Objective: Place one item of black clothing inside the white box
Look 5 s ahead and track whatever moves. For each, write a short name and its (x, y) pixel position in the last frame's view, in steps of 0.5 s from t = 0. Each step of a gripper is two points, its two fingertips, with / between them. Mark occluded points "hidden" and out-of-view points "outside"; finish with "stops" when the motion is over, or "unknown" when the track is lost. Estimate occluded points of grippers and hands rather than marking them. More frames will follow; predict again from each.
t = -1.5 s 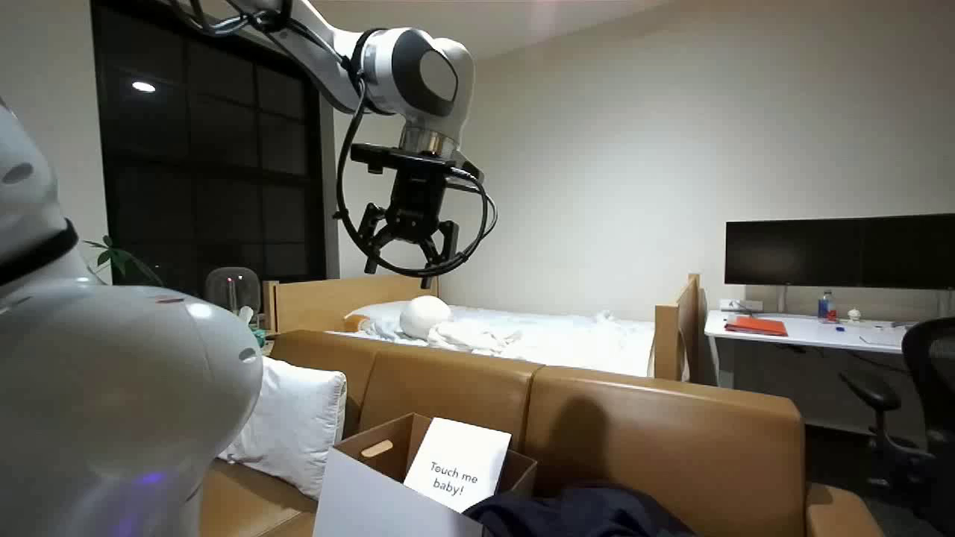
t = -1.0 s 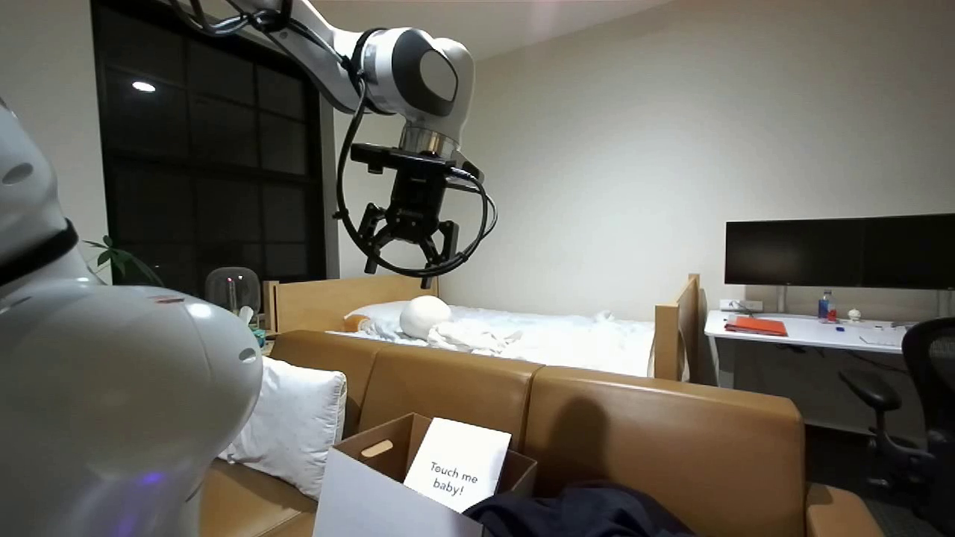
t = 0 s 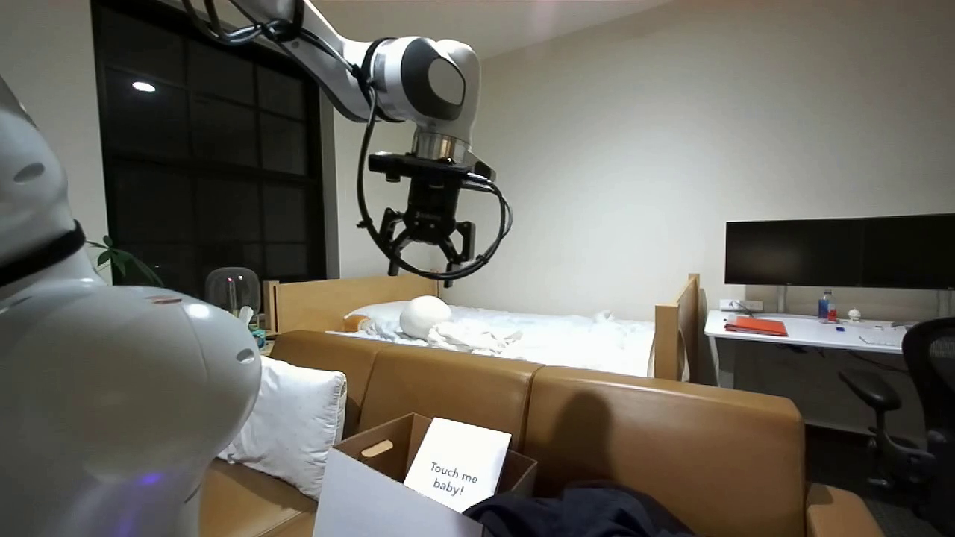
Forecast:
gripper: (445, 287)/(395, 277) (604, 298)/(551, 306) (657, 341)/(599, 346) (627, 427)/(574, 421) (622, 514)/(571, 502) (636, 520)/(586, 510) outside outside outside outside (594, 490)/(592, 490)

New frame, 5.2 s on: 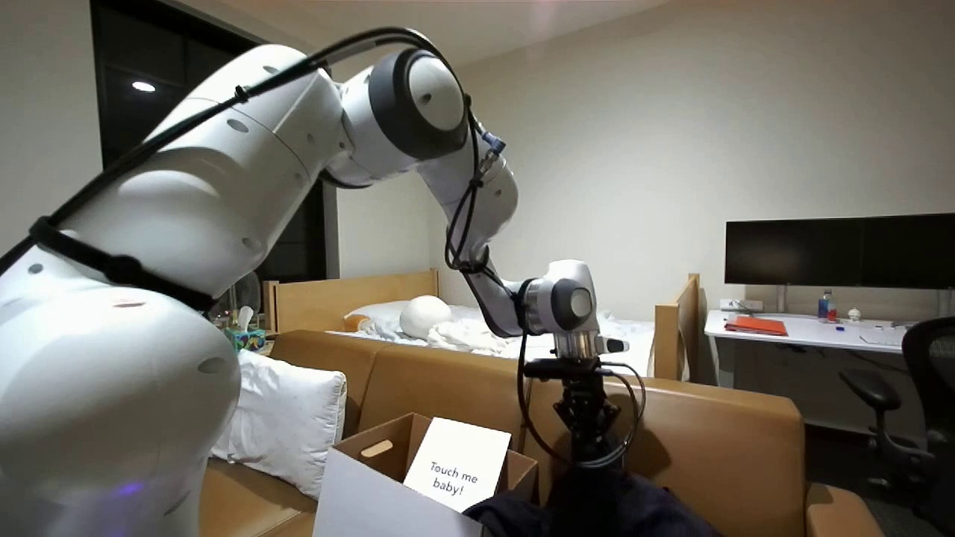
black jacket with white stripes: (594, 510) (606, 493) (610, 468) (584, 422) (554, 392) (559, 336) (528, 247) (472, 250) (473, 308) (491, 361) (466, 413)
gripper: (593, 459)/(591, 459) (608, 408)/(606, 408) (593, 377)/(592, 377) (565, 262)/(564, 263) (540, 208)/(539, 209) (547, 157)/(545, 158) (510, 34)/(508, 36) (445, 60)/(444, 61) (476, 158)/(475, 159) (474, 203)/(473, 203) (434, 320)/(433, 320)

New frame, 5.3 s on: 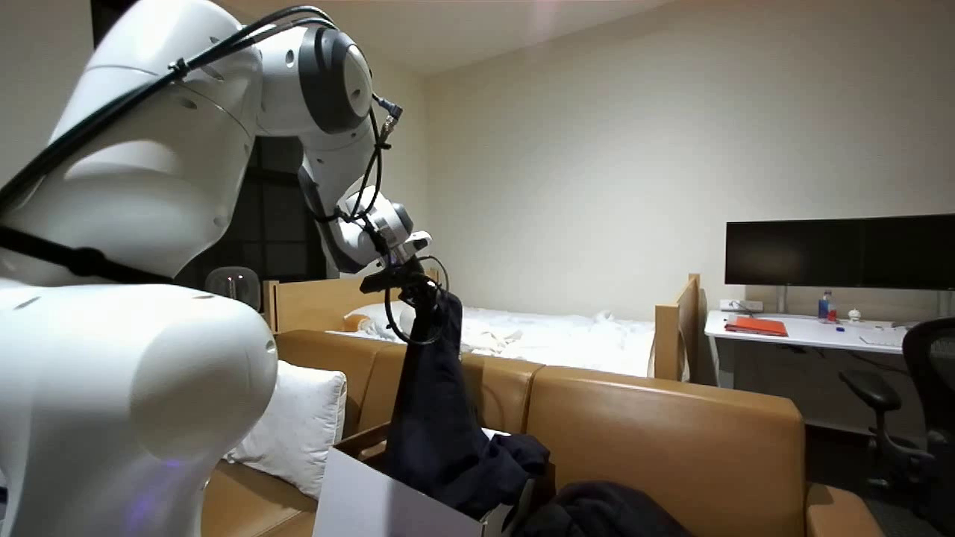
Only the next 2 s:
black jacket with white stripes: (454, 430) (451, 456) (452, 479) stops
gripper: (436, 318)/(435, 318) (440, 397)/(439, 397) (434, 496)/(433, 495) (437, 449)/(424, 442) (438, 388)/(408, 385)

